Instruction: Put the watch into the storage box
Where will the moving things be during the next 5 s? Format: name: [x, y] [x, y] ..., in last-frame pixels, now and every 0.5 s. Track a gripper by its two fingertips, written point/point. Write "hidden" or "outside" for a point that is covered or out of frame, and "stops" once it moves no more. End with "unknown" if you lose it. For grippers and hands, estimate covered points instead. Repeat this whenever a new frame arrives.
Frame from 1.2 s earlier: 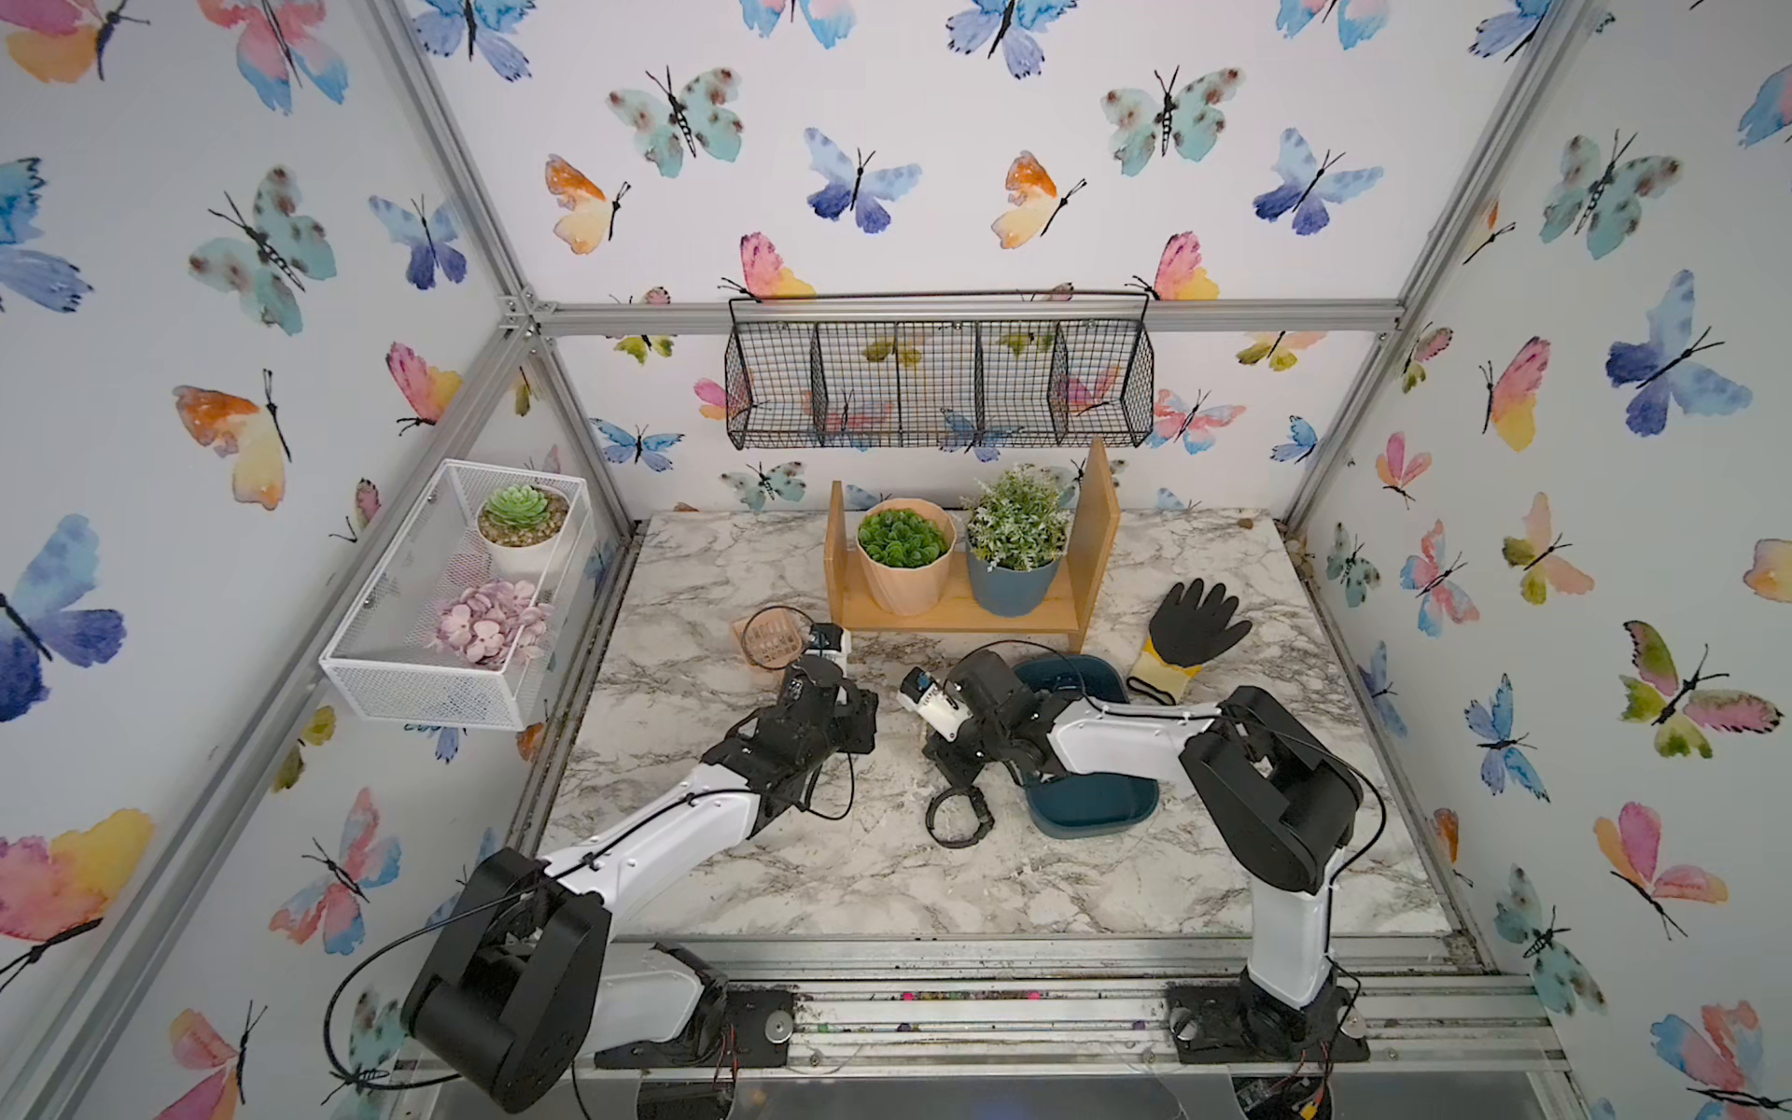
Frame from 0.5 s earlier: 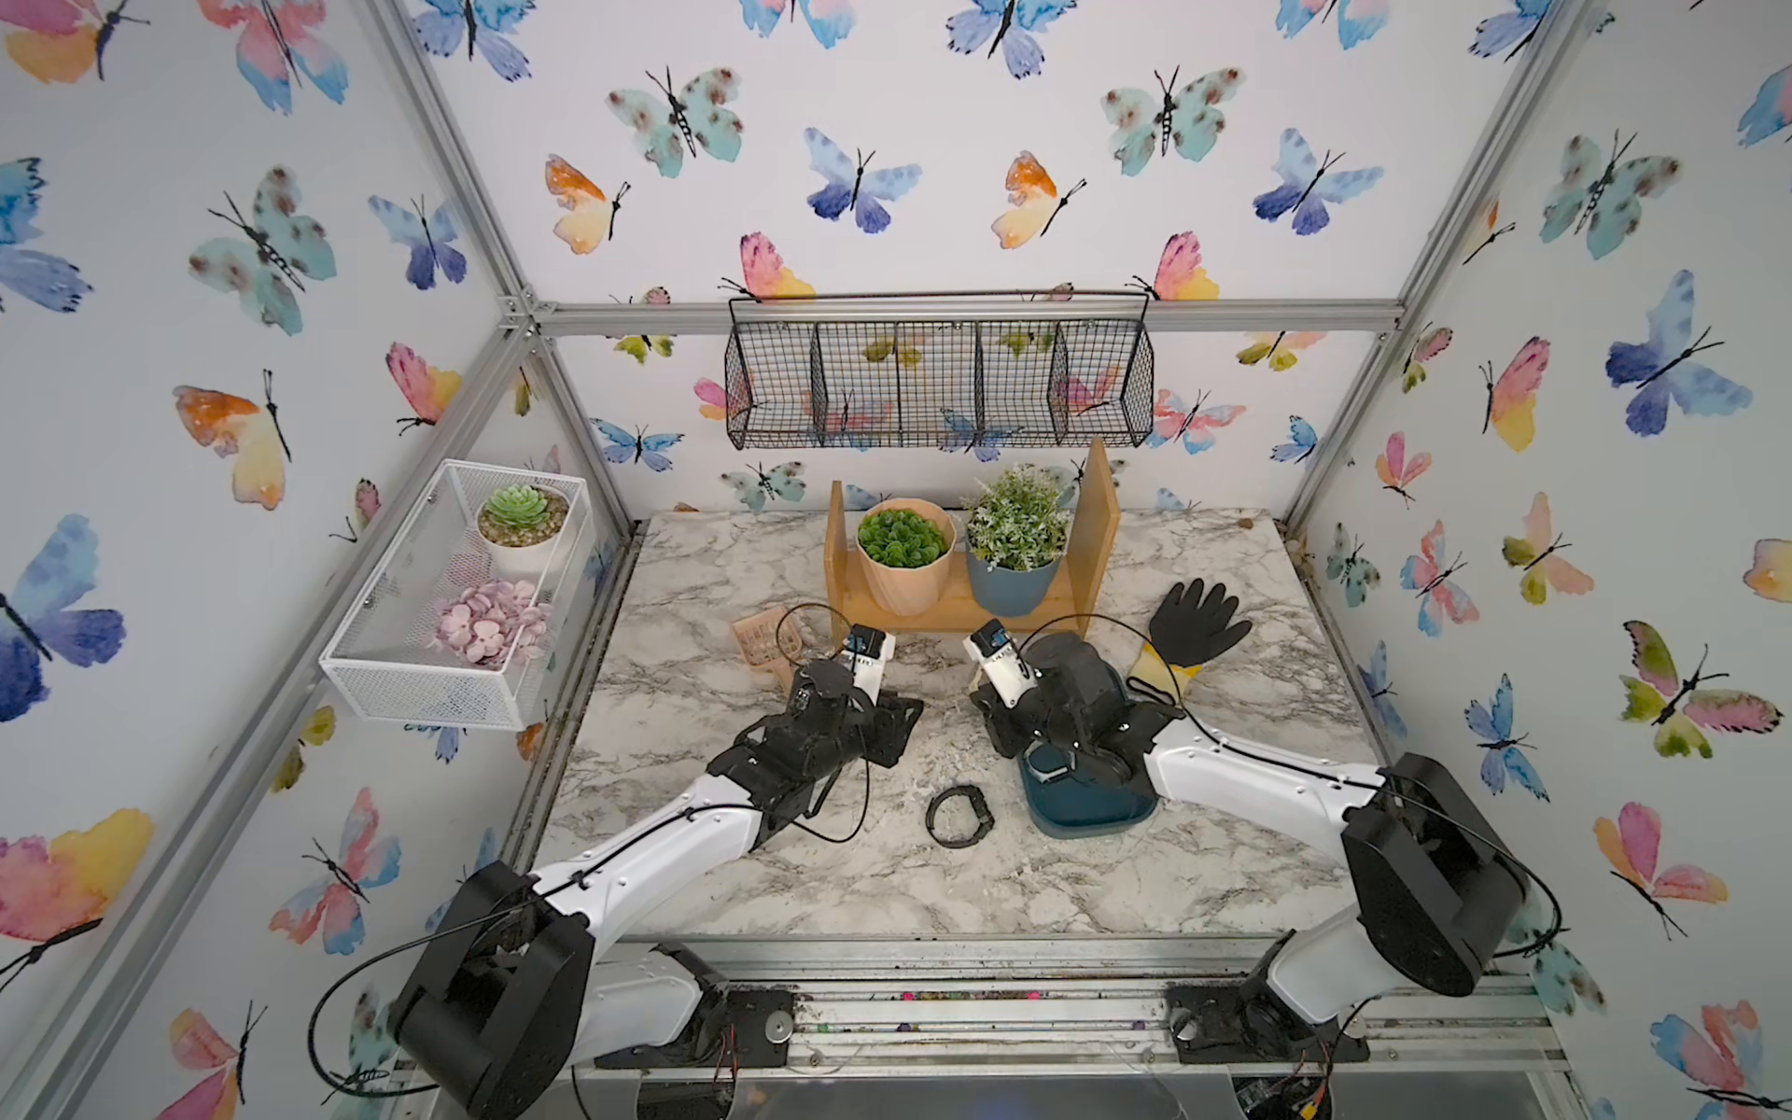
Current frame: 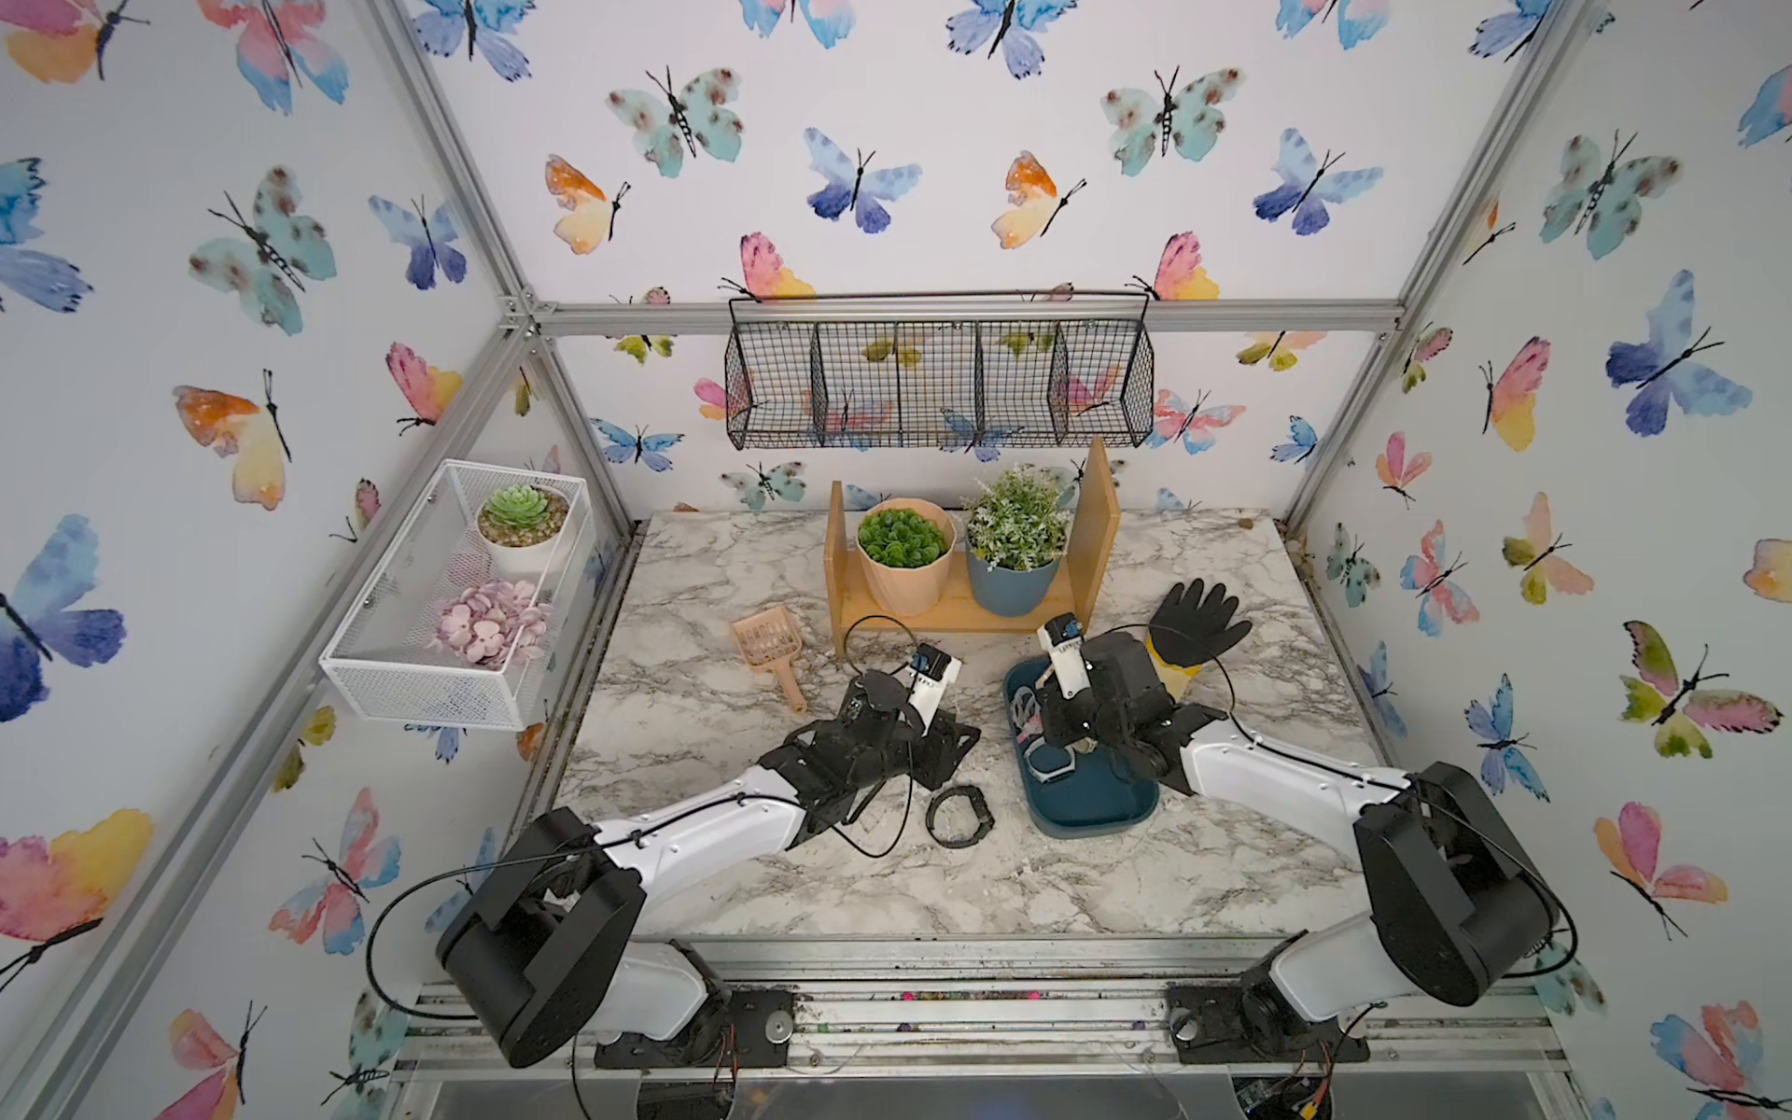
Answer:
black watch: [958, 815] [958, 815] [958, 815] [958, 815] [958, 815] [958, 815] [958, 815] [962, 810] [995, 772] [1058, 767] [1082, 788]
left gripper: [958, 720]/[980, 734] [958, 720]/[980, 734] [955, 722]/[977, 736] [927, 736]/[946, 748] [925, 778]/[931, 803] [926, 794]/[925, 826] [933, 799]/[928, 828] [942, 795]/[937, 817] [974, 755]/[969, 774] [1039, 745]/[1033, 763] [1072, 760]/[1060, 780]
right gripper: [1028, 717]/[1039, 703] [1028, 728]/[1039, 714] [1028, 731]/[1039, 714] [1033, 725]/[1036, 697] [989, 721]/[1005, 702] [973, 722]/[993, 705] [969, 723]/[988, 706] [972, 721]/[992, 702] [1006, 698]/[1027, 680] [1080, 680]/[1096, 661] [1087, 698]/[1103, 678]

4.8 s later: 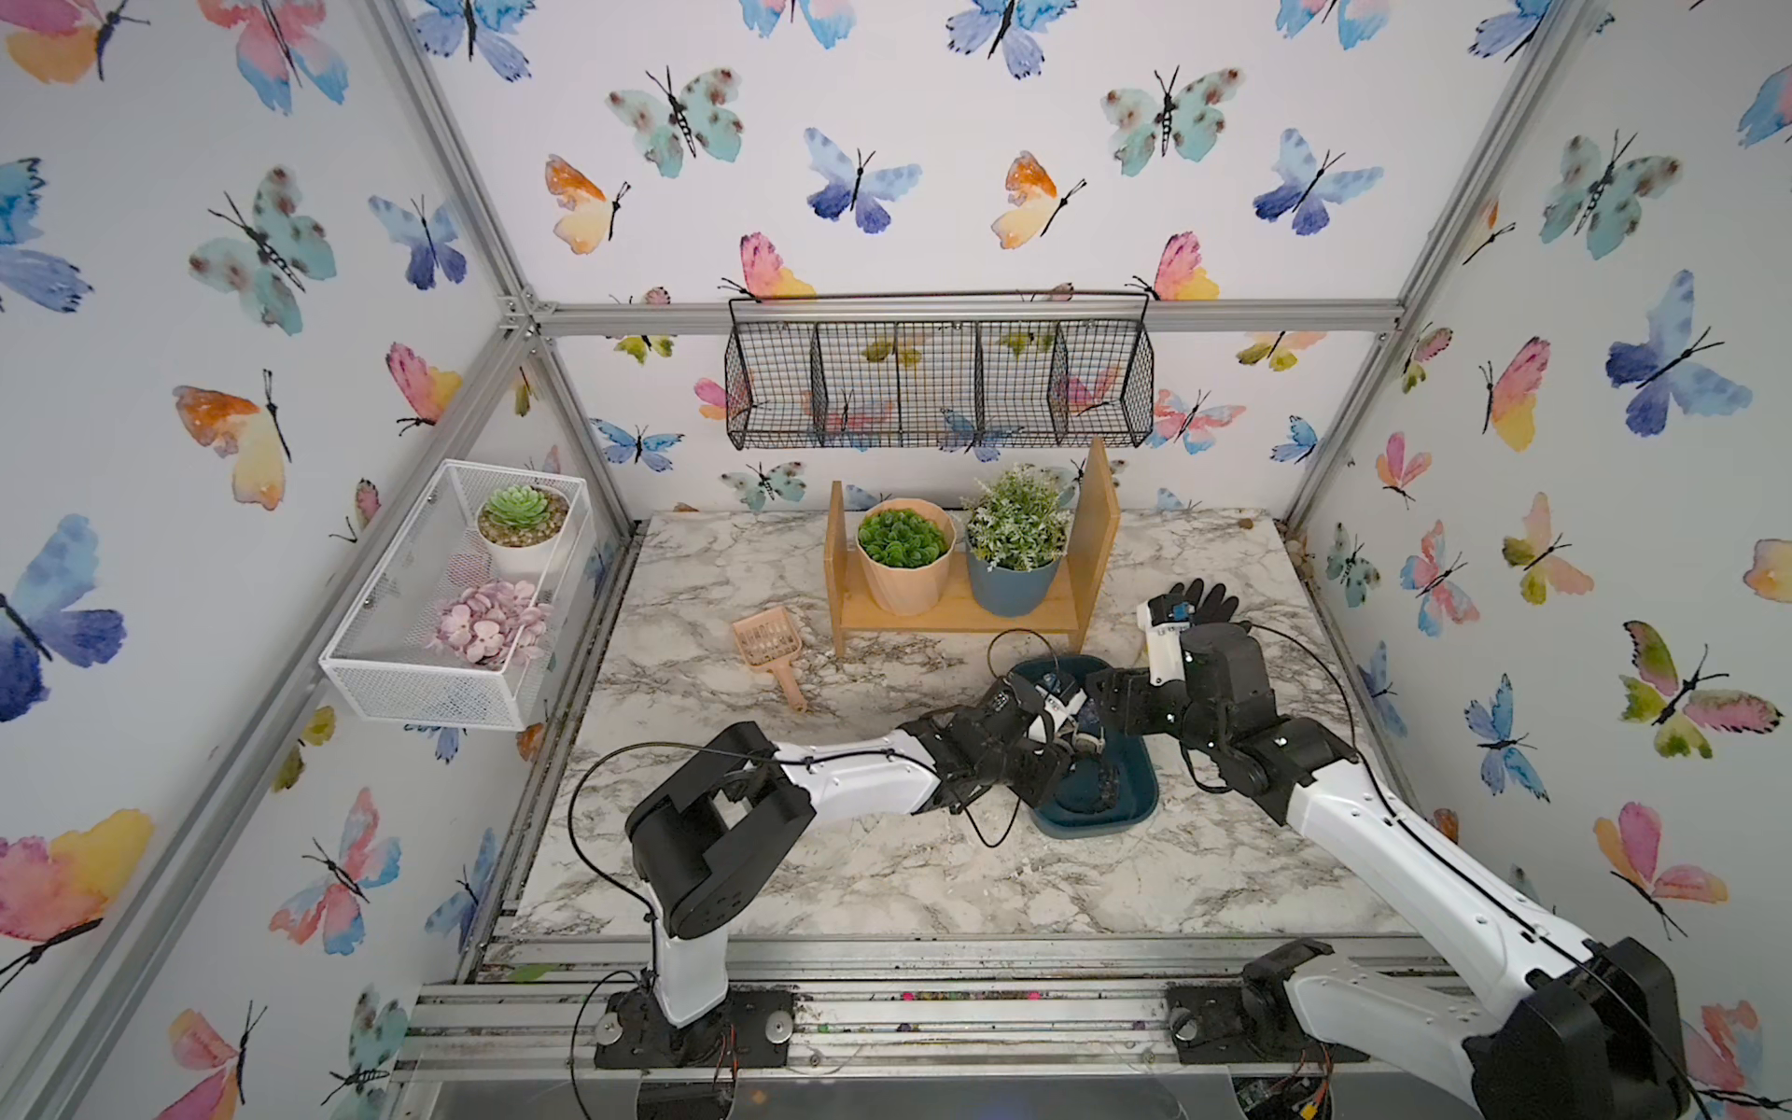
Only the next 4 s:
left gripper: [1072, 759]/[1061, 778] [1072, 762]/[1058, 781] [1081, 764]/[1056, 787] [1041, 730]/[1023, 754] [904, 680]/[908, 691] [745, 665]/[771, 650] [712, 706]/[737, 676] [719, 714]/[744, 686] [731, 717]/[756, 689]
right gripper: [1086, 689]/[1103, 669] [1089, 711]/[1103, 692] [1086, 711]/[1103, 692] [1086, 715]/[1101, 694] [1093, 660]/[1112, 650] [1121, 606]/[1148, 594] [1161, 656]/[1186, 619] [1174, 711]/[1190, 672] [1159, 722]/[1176, 678]

